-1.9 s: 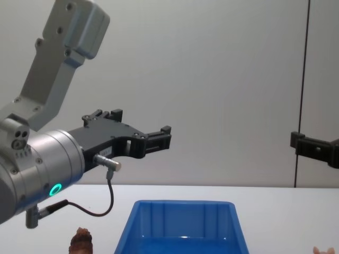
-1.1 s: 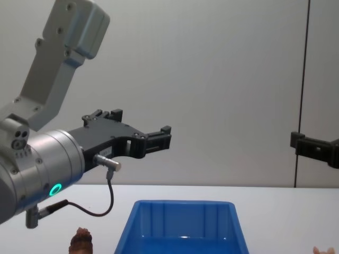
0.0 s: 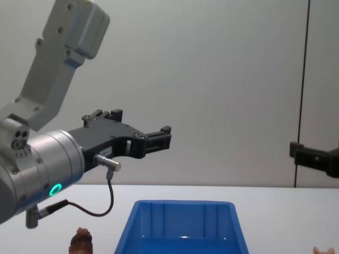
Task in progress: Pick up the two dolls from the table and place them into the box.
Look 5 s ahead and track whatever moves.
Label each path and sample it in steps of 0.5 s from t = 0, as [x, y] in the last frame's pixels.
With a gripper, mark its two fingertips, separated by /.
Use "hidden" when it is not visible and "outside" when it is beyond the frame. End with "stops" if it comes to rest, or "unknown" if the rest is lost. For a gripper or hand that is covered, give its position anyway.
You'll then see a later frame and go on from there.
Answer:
pink toy pig: [324, 252] [324, 252] [324, 252] [324, 252] [323, 252] [316, 247] [300, 223] [277, 209] [222, 230] [177, 248] [177, 248]
robot's right gripper: [291, 153]/[338, 144] [292, 187]/[338, 176] [301, 225]/outside outside outside outside outside/[326, 249] [266, 215]/[283, 209] [207, 204]/[226, 196] [163, 210]/[203, 195] [187, 213]/[230, 198]

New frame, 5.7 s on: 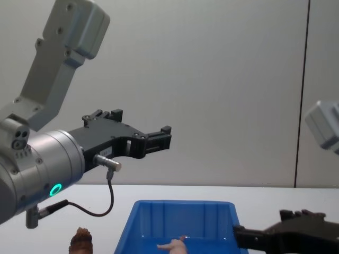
blue toy figure: hidden hidden hidden hidden hidden [260, 228] [226, 184] [209, 230] [206, 240] stops
robot's right gripper: [236, 236]/[280, 220] outside/[300, 244] outside outside outside [252, 216]/[261, 213] [216, 178]/[227, 174] [185, 200]/[215, 188] [203, 210]/[245, 194] [258, 214]/[304, 199] [290, 218]/[338, 203]

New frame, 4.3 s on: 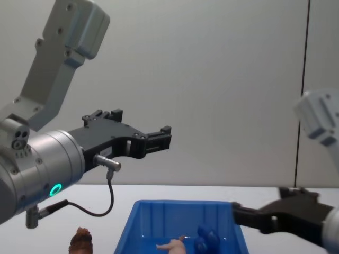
brown toy lion: [81, 246] [81, 246] [81, 246] [81, 246] [81, 246] [81, 246] [81, 246] [81, 246] [82, 243] [96, 212] [126, 179]
robot's left gripper: [118, 116]/[163, 131] [118, 116]/[164, 131] [110, 124]/[155, 137] [87, 151]/[132, 162] [69, 187]/[114, 194] [62, 210]/[107, 214] [60, 225]/[104, 227] [68, 240]/[98, 240] [74, 242]/[92, 241] [91, 200]/[108, 200] [125, 161]/[142, 163]
robot's right gripper: [236, 213]/[280, 197] [282, 217]/[329, 202] [297, 218]/outside [302, 219]/outside stops

